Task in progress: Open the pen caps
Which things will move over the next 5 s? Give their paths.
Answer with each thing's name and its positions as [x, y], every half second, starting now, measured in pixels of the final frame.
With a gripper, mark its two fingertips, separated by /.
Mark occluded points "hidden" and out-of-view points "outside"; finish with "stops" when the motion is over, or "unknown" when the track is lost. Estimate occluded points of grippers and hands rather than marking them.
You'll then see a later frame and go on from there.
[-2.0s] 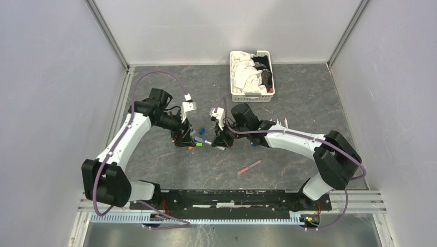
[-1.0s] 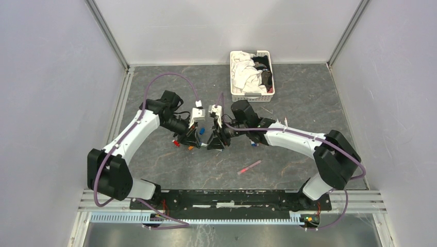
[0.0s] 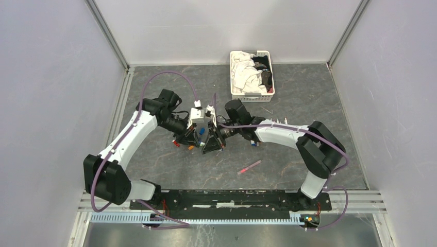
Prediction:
white pen with blue tip: [210, 147] [213, 136] [211, 141] [210, 146] [214, 150] [224, 151] [231, 158] [245, 138] [246, 134] stops
clear blue pen cap: [197, 143] [201, 133] [199, 138] [197, 142] [201, 145] [213, 145] [220, 154] hidden [219, 154] stops
robot's left gripper: [199, 143]/[199, 145] [201, 136]/[201, 137] [197, 141]/[196, 143] [200, 143]/[200, 144] [202, 145]/[202, 147] [196, 139]/[196, 140] [199, 146]/[199, 147] [205, 141]/[205, 143] [205, 136]/[207, 143] [200, 117]/[206, 130] [175, 107]/[188, 117]
robot's right gripper: [203, 151]/[203, 150] [209, 141]/[209, 140] [217, 152]/[218, 147] [208, 154]/[208, 149] [202, 151]/[202, 150] [204, 145]/[204, 145] [223, 163]/[223, 163] [242, 129]/[242, 129] [242, 127]/[242, 127] [243, 126]/[245, 126] [240, 121]/[251, 117]

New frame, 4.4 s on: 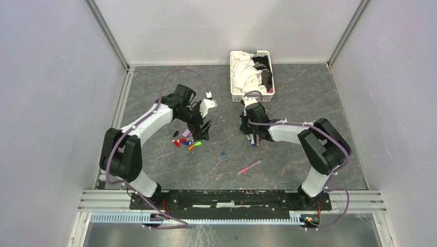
pink pen: [250, 166] [250, 166] [250, 166] [250, 166] [250, 166] [248, 165] [243, 162] [236, 160] [226, 156] [222, 154] [219, 154]
translucent pink pen cap: [242, 171] [242, 171] [242, 171] [242, 171] [242, 171] [239, 169] [234, 160] [227, 155] [216, 151] [211, 149] [208, 149]
robot's left gripper: [203, 125]/[209, 138] [182, 109]/[193, 120] [166, 107]/[181, 115] [167, 115]/[181, 123] [171, 121]/[183, 130] [172, 121]/[183, 131] [173, 122]/[184, 131] [178, 126]/[187, 137] [187, 128]/[193, 141] [189, 131]/[194, 145] [196, 138]/[198, 152]
robot's right gripper: [243, 127]/[243, 127] [242, 125]/[249, 123] [235, 116]/[250, 113] [234, 156]/[244, 141] [244, 169]/[252, 154] [246, 169]/[250, 159] [244, 163]/[244, 163] [237, 160]/[237, 160] [225, 156]/[225, 156] [222, 155]/[222, 155] [218, 153]/[218, 153]

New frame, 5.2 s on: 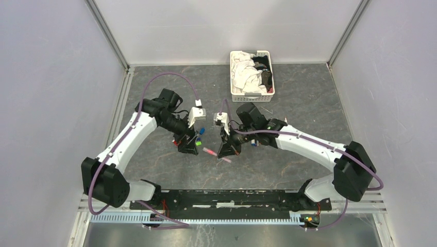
pink pen: [218, 155] [215, 156] [212, 154] [211, 154] [213, 156] [214, 155] [219, 156] [234, 157] [247, 139] [248, 135] [249, 132]
robot's left gripper: [196, 138]/[198, 153] [200, 142]/[199, 157] [202, 144]/[201, 154] [202, 148]/[201, 153] [203, 153]/[202, 154] [205, 151]/[205, 152] [204, 150]/[204, 151] [186, 145]/[186, 146] [199, 140]/[199, 141] [203, 137]/[204, 142] [193, 111]/[200, 125]
robot's right gripper: [218, 155]/[218, 155] [214, 158]/[214, 158] [210, 153]/[210, 153] [209, 153]/[209, 153] [209, 155]/[210, 154] [206, 155]/[206, 154] [207, 153]/[207, 153] [224, 161]/[224, 161] [243, 133]/[243, 133] [248, 128]/[248, 128] [245, 123]/[250, 123]

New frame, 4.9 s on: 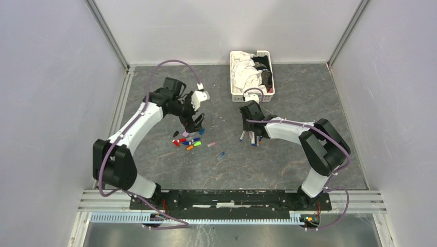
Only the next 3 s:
robot's left gripper: [196, 115]/[202, 129] [168, 100]/[181, 114] [149, 115]/[166, 120] [157, 118]/[173, 120] [156, 116]/[173, 117] stops
robot's right gripper: [246, 124]/[249, 123] [244, 116]/[255, 115] [288, 118]/[308, 122] [307, 132]/[326, 138] [302, 123]/[322, 127] [301, 118]/[322, 121] [300, 118]/[320, 121]

